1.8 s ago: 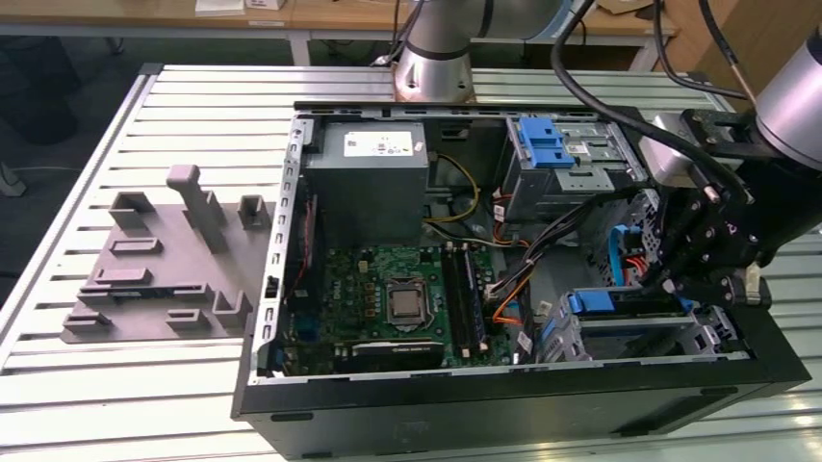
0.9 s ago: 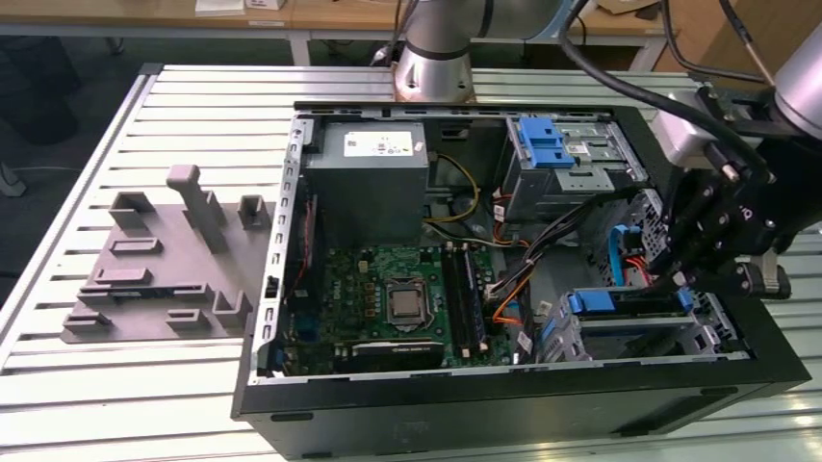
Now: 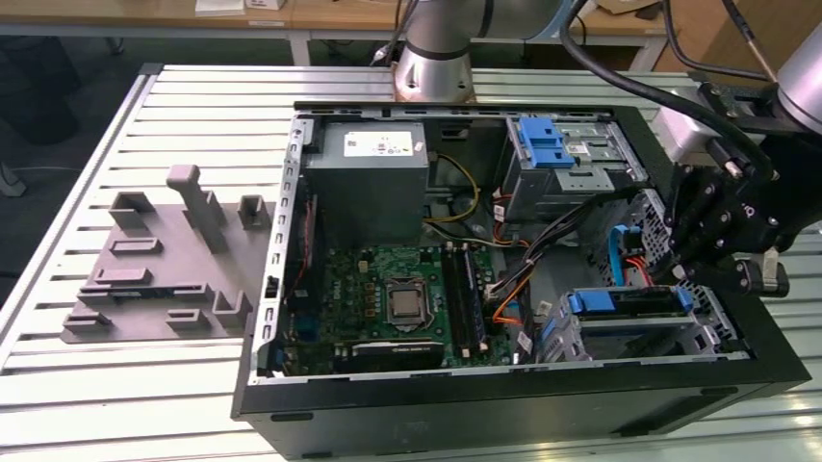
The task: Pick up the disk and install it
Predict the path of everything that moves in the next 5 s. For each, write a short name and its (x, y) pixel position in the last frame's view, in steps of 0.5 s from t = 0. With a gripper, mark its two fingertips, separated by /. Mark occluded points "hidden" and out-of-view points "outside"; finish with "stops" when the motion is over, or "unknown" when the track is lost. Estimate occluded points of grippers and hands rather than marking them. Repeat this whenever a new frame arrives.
black robot gripper: (652, 278)/(650, 271) (652, 278)/(650, 271) (652, 279)/(649, 271) (650, 280)/(647, 272) (635, 281)/(632, 274) (628, 278)/(625, 270) (633, 267)/(631, 259) (640, 253)/(637, 245) (635, 244)/(633, 237) (629, 239)/(626, 231) (627, 241)/(625, 233)

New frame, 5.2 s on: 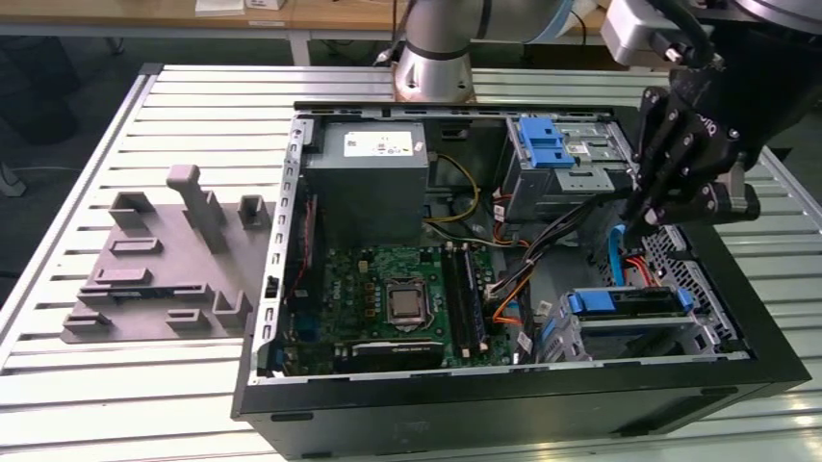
black robot gripper: (627, 241)/(624, 234) (626, 244)/(623, 237) (625, 247)/(622, 240) (624, 250)/(622, 243) (625, 258)/(622, 251) (625, 266)/(622, 259) (625, 274)/(623, 267) (627, 278)/(624, 271) (628, 282)/(626, 274) (630, 285)/(627, 277) (631, 288)/(628, 280)

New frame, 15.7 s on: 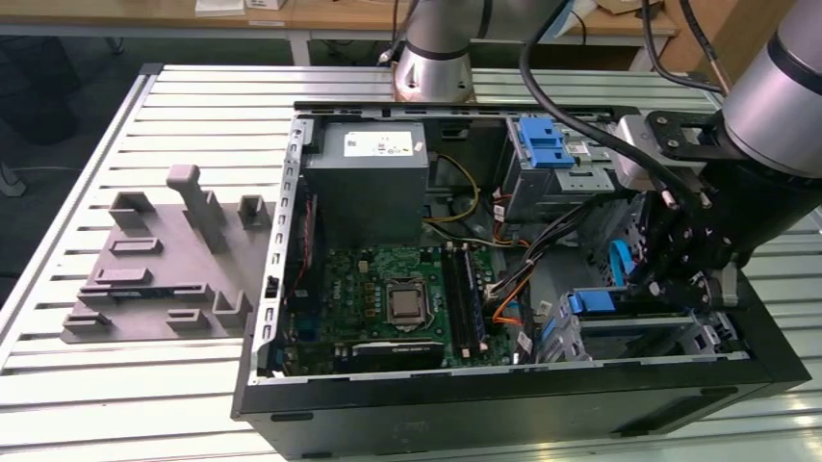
black robot gripper: (633, 298)/(631, 290) (633, 299)/(630, 292) (632, 300)/(629, 293) (635, 305)/(628, 282) (638, 307)/(628, 275) (640, 304)/(630, 273) (642, 301)/(632, 270) (643, 298)/(633, 269) (639, 291)/(633, 274) stops

